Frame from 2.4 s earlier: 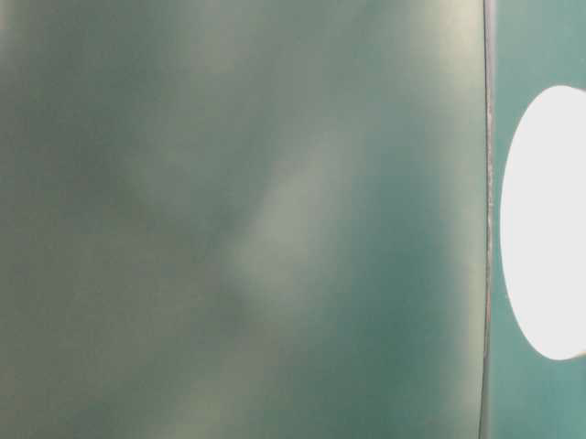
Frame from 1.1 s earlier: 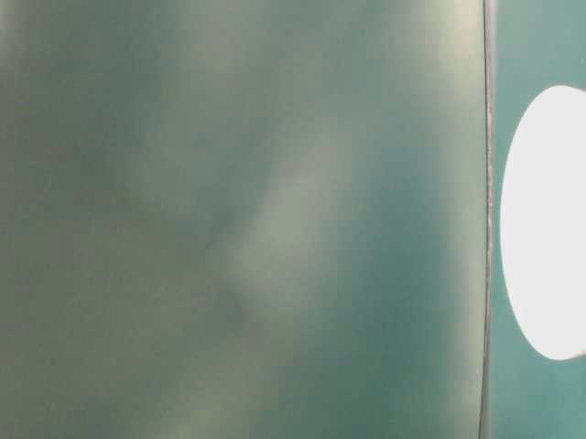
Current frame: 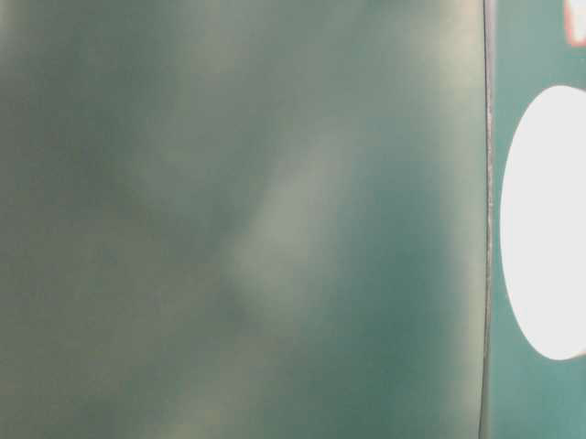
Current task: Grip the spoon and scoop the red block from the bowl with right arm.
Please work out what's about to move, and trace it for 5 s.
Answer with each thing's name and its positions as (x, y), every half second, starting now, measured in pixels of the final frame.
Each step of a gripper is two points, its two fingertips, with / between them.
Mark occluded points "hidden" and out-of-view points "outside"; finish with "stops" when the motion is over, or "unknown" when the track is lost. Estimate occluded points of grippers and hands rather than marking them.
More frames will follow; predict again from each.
red plastic spoon: (576, 20) (467, 32) (424, 45) (417, 79) (473, 117) (501, 127) (519, 131) (530, 144) (530, 167) (530, 194) (530, 221)
black robot gripper: outside outside outside (367, 34)/(375, 26) (421, 79)/(427, 71) (459, 101)/(463, 94) (489, 116)/(493, 109) (511, 135)/(513, 128) (517, 160)/(518, 154) (513, 184)/(515, 179) (502, 205)/(504, 201)

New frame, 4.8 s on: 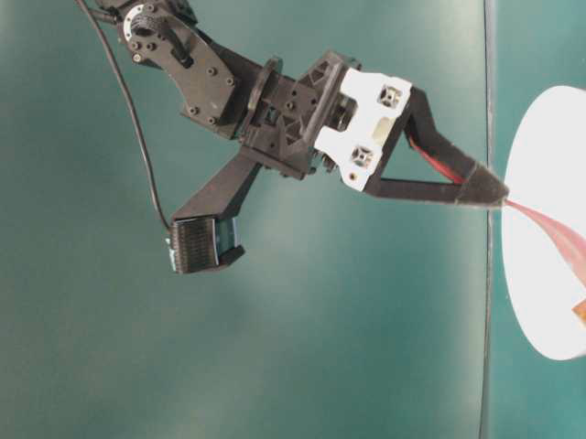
red plastic spoon: (531, 216) (528, 229) (525, 228) (522, 218) (487, 208) (478, 173) (424, 176) (353, 177) (329, 176) stops
small orange-red block: (582, 311) (576, 320) (574, 315) (574, 300) (513, 290) (499, 256) (434, 255) (357, 251) (333, 248) stops
black robot gripper: (504, 200)/(506, 196) (499, 213)/(500, 208) (496, 212)/(498, 208) (495, 203)/(498, 199) (454, 184)/(460, 178) (447, 137)/(454, 132) (396, 139)/(407, 132) (327, 134)/(340, 128) (304, 130)/(319, 125) stops

